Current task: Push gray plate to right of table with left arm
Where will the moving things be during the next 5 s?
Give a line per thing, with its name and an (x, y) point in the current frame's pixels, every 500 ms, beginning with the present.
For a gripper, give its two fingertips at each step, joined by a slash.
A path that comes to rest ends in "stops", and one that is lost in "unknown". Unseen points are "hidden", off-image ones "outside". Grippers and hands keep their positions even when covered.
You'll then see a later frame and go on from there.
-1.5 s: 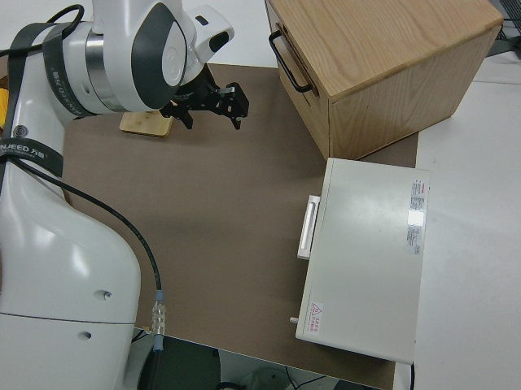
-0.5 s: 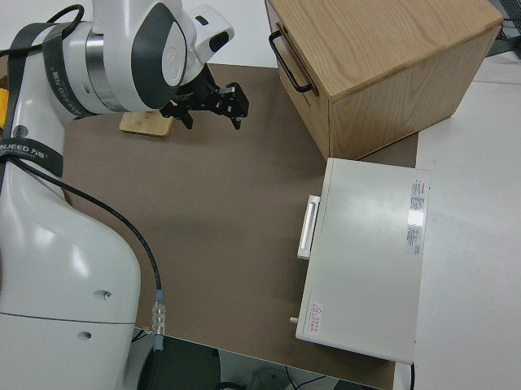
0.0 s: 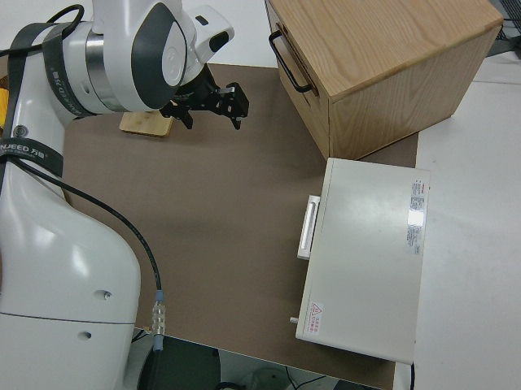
gray plate: hidden hidden hidden hidden hidden hidden hidden hidden hidden (67, 208) (84, 213)
left gripper: (39, 179)/(39, 179) (34, 184)/(34, 184) (28, 188)/(28, 188) (24, 194)/(24, 194) (20, 197)/(20, 197) (20, 200)/(20, 200) (20, 201)/(20, 201) (28, 202)/(28, 203) (36, 204)/(36, 206) (44, 205)/(44, 208) (61, 209)/(61, 213)

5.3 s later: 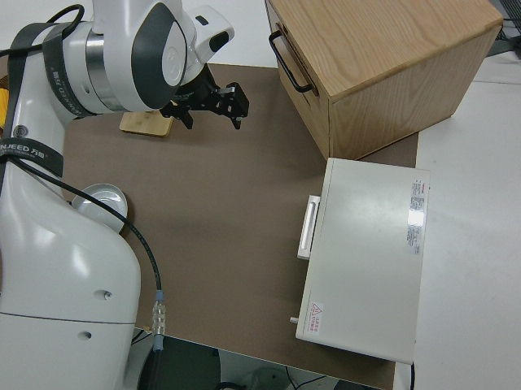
gray plate: (97, 216) (127, 224) (156, 232) (188, 232) (192, 233) (195, 233) stops
left gripper: (73, 213)/(73, 216) (102, 221)/(102, 225) (131, 230)/(131, 233) (162, 230)/(162, 233) (170, 229)/(170, 232) (178, 227)/(178, 230) (180, 223)/(180, 227) (154, 205)/(153, 208) (126, 188)/(124, 191) (92, 183)/(91, 186) (58, 178)/(57, 181)

